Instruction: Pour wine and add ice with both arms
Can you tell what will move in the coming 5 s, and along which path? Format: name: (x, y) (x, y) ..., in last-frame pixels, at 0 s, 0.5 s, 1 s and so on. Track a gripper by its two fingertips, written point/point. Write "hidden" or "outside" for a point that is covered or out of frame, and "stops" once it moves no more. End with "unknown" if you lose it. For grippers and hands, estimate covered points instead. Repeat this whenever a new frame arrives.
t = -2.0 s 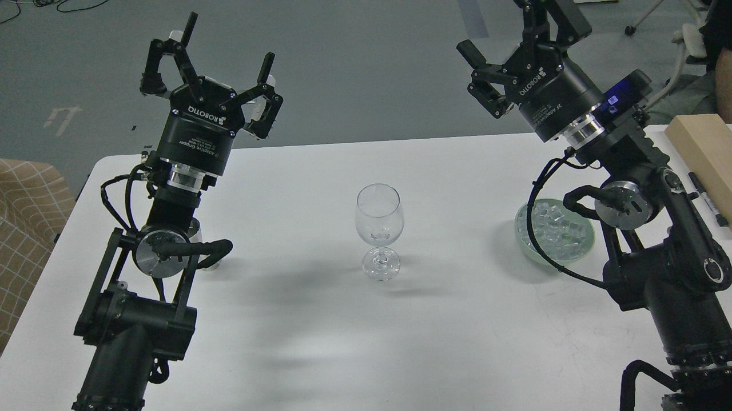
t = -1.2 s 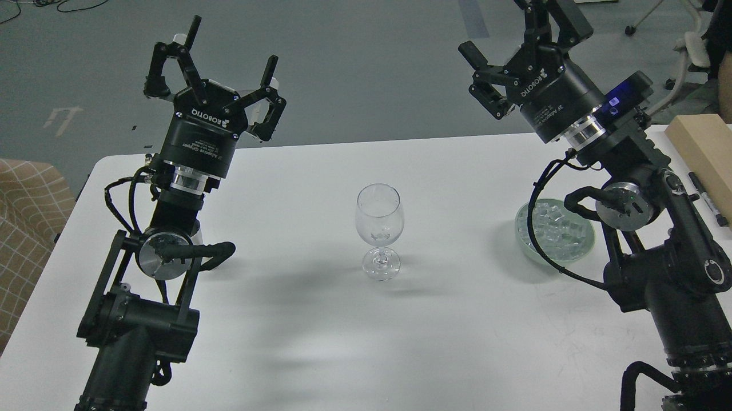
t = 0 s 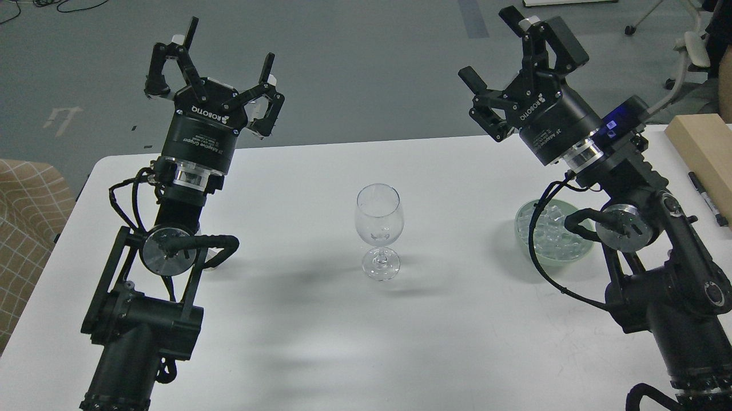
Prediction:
robot's left gripper: (196, 20)/(266, 53) (197, 23)/(268, 55) (185, 24)/(257, 54) (142, 33)/(215, 49) (116, 64)/(187, 72) (96, 97)/(165, 97) (92, 127)/(158, 123) (110, 144)/(175, 142) (109, 158)/(174, 156) (121, 195)/(186, 193) (134, 218)/(197, 217)
robot's right gripper: (502, 13)/(463, 69) (503, 13)/(464, 69) (507, 10)/(467, 66) (519, 20)/(478, 74) (537, 42)/(495, 92) (550, 59)/(508, 106) (552, 65)/(510, 111) (558, 76)/(516, 121) (561, 81)/(519, 126) (561, 84)/(519, 128) (562, 90)/(521, 134)

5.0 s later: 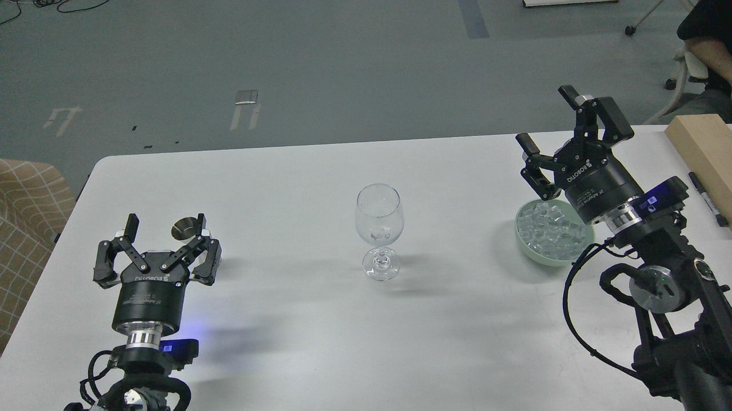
robot's left gripper: (134, 217)/(198, 216) (144, 241)/(204, 240) (158, 258)/(214, 258) (172, 249)/(226, 252) (163, 250)/(217, 251) (165, 243)/(218, 244) (172, 238)/(223, 240) (178, 229)/(227, 232) (184, 230)/(221, 231) (187, 231)/(218, 232) (186, 231)/(212, 232)

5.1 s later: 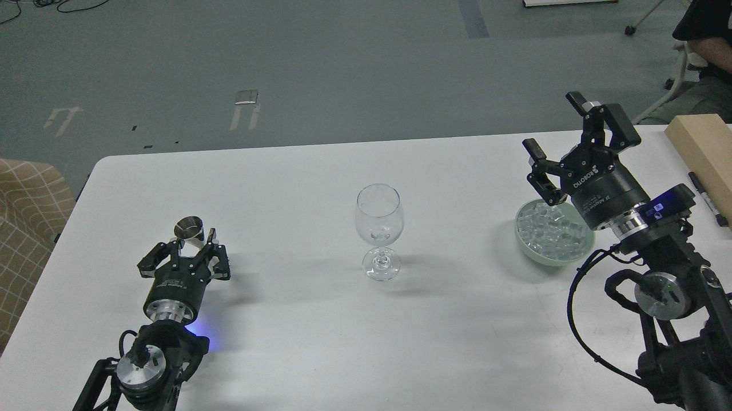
steel jigger: (198, 243) (197, 243) (195, 241) (192, 230) (189, 211) (203, 190) (237, 174) (265, 165) (278, 160) (302, 149) (317, 152)
robot's left gripper: (184, 230)/(210, 231) (187, 230)/(210, 231) (192, 230)/(198, 230) (191, 231)/(197, 231) (188, 204)/(194, 204) (206, 180)/(211, 181) (246, 155)/(250, 156) (273, 152)/(276, 154) (281, 146)/(285, 147) (309, 136)/(312, 138) (327, 137)/(330, 139)

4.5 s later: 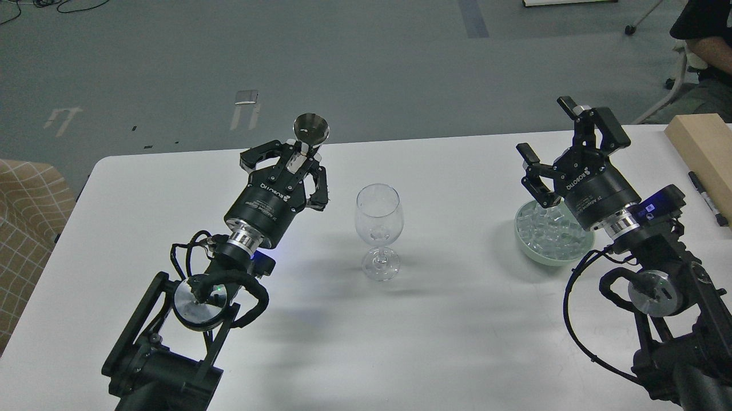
steel jigger: (303, 148) (319, 152) (332, 155) (340, 156) (343, 154) (344, 150) (344, 147) (342, 144) (341, 139) stops
robot's left gripper: (311, 135)/(314, 137) (327, 137)/(331, 139) (343, 142)/(346, 144) (347, 144)/(351, 147) (349, 138)/(353, 142) (348, 132)/(352, 136) (348, 133)/(352, 137) (346, 128)/(350, 132) (343, 123)/(346, 128) stops

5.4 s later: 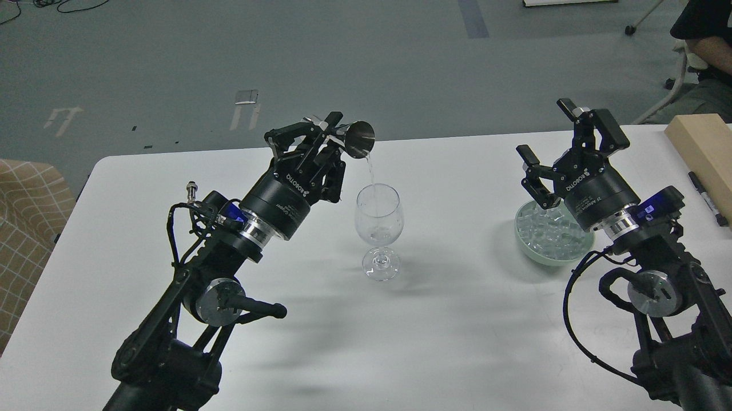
steel jigger: (341, 135) (340, 134) (339, 133) (337, 132) (331, 129) (330, 126) (332, 122) (335, 117) (339, 120) (342, 127) (345, 131)
robot's left gripper: (340, 117)/(343, 122) (328, 118)/(331, 123) (335, 114)/(338, 118) (338, 114)/(341, 119) (335, 111)/(338, 115) (332, 108)/(334, 112) (334, 105)/(336, 109) (335, 98)/(337, 101) (348, 98)/(350, 102) (349, 109)/(351, 113) (351, 112)/(352, 116)
robot's right gripper: (560, 102)/(521, 145) (560, 102)/(521, 145) (560, 96)/(520, 140) (560, 86)/(519, 130) stops

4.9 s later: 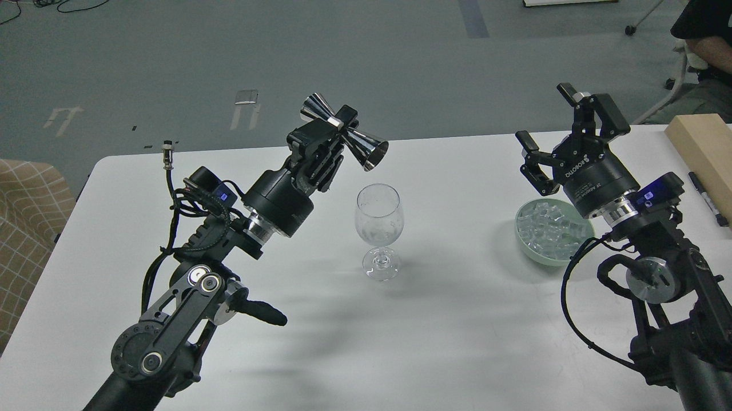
steel jigger: (345, 131) (341, 129) (318, 120) (251, 126) (224, 134) (180, 136) (136, 152) (134, 166) (153, 185) (161, 194) (166, 191)
robot's left gripper: (352, 112)/(352, 116) (346, 110)/(347, 114) (319, 102)/(322, 106) (245, 123)/(246, 123) (217, 136)/(218, 136) (179, 137)/(183, 137) (128, 154)/(132, 154) (136, 166)/(137, 166) (154, 186)/(159, 186) (160, 194)/(168, 194) (159, 190)/(178, 191)
robot's right gripper: (560, 87)/(520, 131) (561, 91)/(521, 134) (561, 91)/(522, 134) (562, 90)/(522, 133) (562, 93)/(522, 136) (560, 97)/(521, 140) (559, 100)/(520, 143) (558, 103)/(520, 145) (558, 111)/(520, 153) stops

